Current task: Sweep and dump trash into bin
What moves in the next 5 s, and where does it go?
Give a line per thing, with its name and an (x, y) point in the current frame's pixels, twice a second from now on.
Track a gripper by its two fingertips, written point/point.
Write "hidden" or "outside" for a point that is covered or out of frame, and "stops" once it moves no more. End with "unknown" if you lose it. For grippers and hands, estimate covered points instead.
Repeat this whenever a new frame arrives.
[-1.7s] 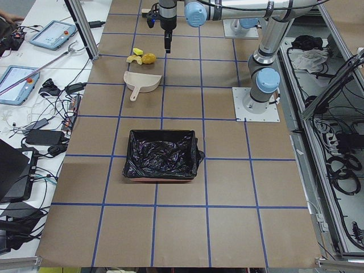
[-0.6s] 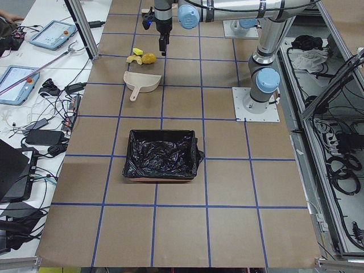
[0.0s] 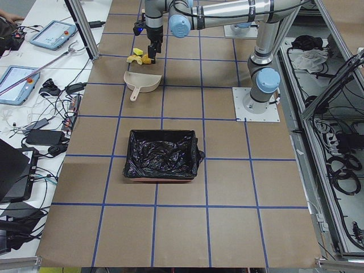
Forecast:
hand brush with black bristles: (156, 12) (156, 12) (156, 12) (156, 12) (156, 12) (156, 12) (154, 11) (152, 11) (151, 16) (151, 24) (152, 33)
robot's left gripper: (152, 64)/(158, 55) (143, 71)/(152, 61) (134, 77)/(147, 70) (131, 84)/(145, 81) (130, 89)/(141, 87) (127, 92)/(138, 91) (128, 93)/(142, 92) (127, 94)/(143, 92) (128, 95)/(143, 93) (130, 95)/(143, 94) (133, 95)/(140, 94)
robot's right gripper: outside (165, 4)/outside (168, 11)/(168, 5) (171, 12)/(170, 6) (171, 12)/(171, 8) (171, 11)/(171, 9) (170, 9)/(169, 7) (167, 10)/(167, 8) (166, 18)/(167, 15) (167, 27)/(167, 24) (169, 34)/(169, 31)

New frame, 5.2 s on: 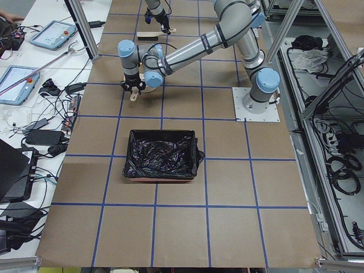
hand brush with black bristles: (152, 35) (153, 37) (153, 39) (153, 40) (153, 40) (152, 40) (152, 40) (152, 41) (152, 41) (152, 42) (151, 45)
robot's right gripper: (169, 36)/(170, 33) (169, 40)/(169, 37) (169, 41)/(170, 39) (170, 42)/(170, 39) (169, 42)/(170, 39) (169, 42)/(170, 39) (169, 42)/(170, 39) (169, 42)/(170, 39) (169, 42)/(170, 39) (169, 43)/(170, 40) (167, 45)/(168, 42)

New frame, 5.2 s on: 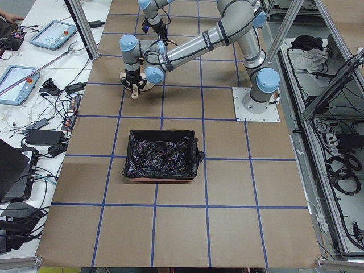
yellow-brown potato-like lump: hidden hidden hidden hidden hidden (146, 64) (145, 66) (145, 67) (144, 69) (144, 71) (144, 73)
robot's right gripper: (167, 46)/(167, 43) (167, 49)/(168, 46) (168, 53)/(168, 50) (168, 57)/(169, 54) (167, 58)/(168, 56) (166, 61)/(167, 58) (165, 64)/(167, 62) (167, 66)/(168, 63) (166, 68)/(168, 66) (166, 70)/(168, 68) (167, 73)/(168, 70)

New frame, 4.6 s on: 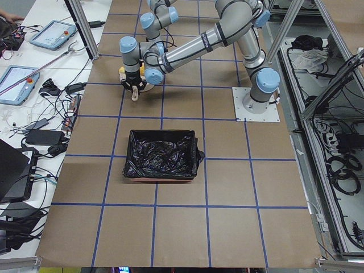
hand brush with black bristles: hidden hidden hidden (150, 72) (151, 71) (152, 69) (150, 63) (147, 56) (141, 54) (135, 53) (130, 53)
robot's right gripper: (166, 71)/(167, 68) (167, 74)/(168, 71) (167, 76)/(168, 73) (166, 78)/(168, 75) (166, 79)/(168, 77) (167, 76)/(169, 74) (168, 67)/(169, 65) (165, 59)/(165, 56) (160, 53)/(160, 50) (156, 51)/(155, 49) (151, 50)/(150, 48)

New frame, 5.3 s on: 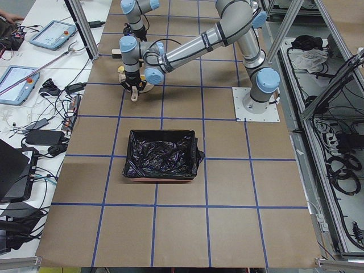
hand brush with black bristles: (128, 53) (127, 55) (127, 56) (128, 58) (130, 61) (132, 63) (135, 66) (137, 69) (140, 68) (143, 59) (148, 47)
yellow sponge piece: (123, 68) (123, 68) (123, 68) (123, 69) (124, 69) (125, 71) (127, 74) (130, 78) stops
pale curved bread piece: (125, 71) (125, 71) (125, 71) (125, 72) (125, 73) (126, 74) (127, 77) (129, 80) stops
robot's right gripper: (149, 51)/(148, 49) (147, 54)/(146, 51) (147, 55)/(147, 52) (148, 57)/(148, 54) (150, 60)/(150, 57) (153, 63)/(152, 60) (156, 66)/(156, 64) (159, 70)/(159, 67) (162, 72)/(162, 70) (161, 68)/(162, 65) (163, 53)/(164, 51)

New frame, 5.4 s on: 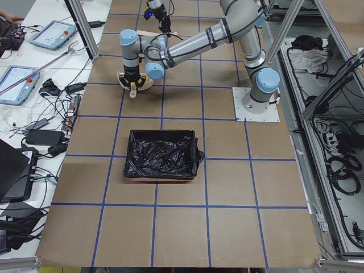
beige dustpan: (135, 81) (137, 88) (138, 95) (139, 102) (148, 122) (158, 144) (164, 156) (167, 161) (170, 166) stops
hand brush with black bristles: (152, 36) (154, 27) (156, 18) (158, 9) (158, 9) (158, 9) stops
yellow sponge piece: (129, 78) (129, 84) (130, 89) (130, 95) (139, 115) (148, 136) (154, 149) (161, 157) (169, 165) (173, 160) (177, 154)
pale curved bread piece: (128, 80) (128, 85) (129, 90) (129, 96) (137, 116) (145, 136) (151, 149) (156, 155) (161, 160) (162, 157) (163, 152)
yellow-brown potato-like lump: (143, 78) (144, 84) (145, 89) (147, 95) (156, 114) (165, 135) (171, 147) hidden hidden hidden hidden
robot's left gripper: (131, 92)/(137, 92) (134, 94)/(139, 94) (135, 98)/(141, 98) (138, 114)/(145, 113) (149, 139)/(156, 137) (163, 164)/(171, 163) (165, 175)/(173, 174) (168, 179)/(176, 178) (169, 179)/(177, 178) (166, 176)/(174, 175) (164, 169)/(173, 167)
robot's right gripper: (169, 39)/(170, 37) (171, 25)/(171, 23) (170, 13)/(171, 10) (173, 7)/(173, 5) (173, 7)/(173, 5) (173, 7)/(173, 5) (172, 9)/(172, 7) stops

